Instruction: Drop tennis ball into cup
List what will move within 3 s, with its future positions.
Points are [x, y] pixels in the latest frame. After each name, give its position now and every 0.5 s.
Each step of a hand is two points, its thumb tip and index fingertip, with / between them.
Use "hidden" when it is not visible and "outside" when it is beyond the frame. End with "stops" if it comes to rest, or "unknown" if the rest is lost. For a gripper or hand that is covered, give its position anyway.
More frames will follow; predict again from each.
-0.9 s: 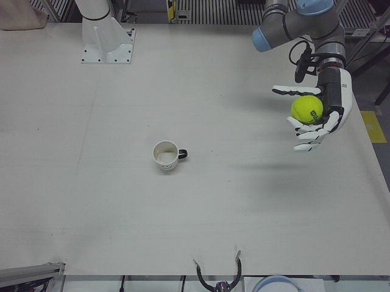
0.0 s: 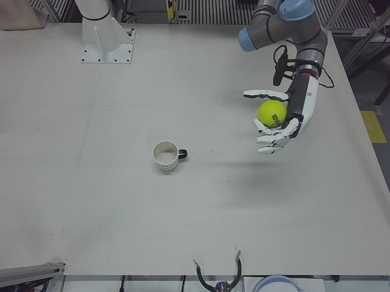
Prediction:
yellow tennis ball: [272, 114] [230, 124] [187, 135] [163, 143] [169, 148] [168, 154] [168, 158]
five-fingered robot hand: [244, 95]/[257, 140] [206, 104]/[211, 150] [169, 114]/[165, 160] [145, 121]/[136, 166] [178, 117]/[180, 169] [246, 105]/[271, 177] [285, 99]/[321, 181]

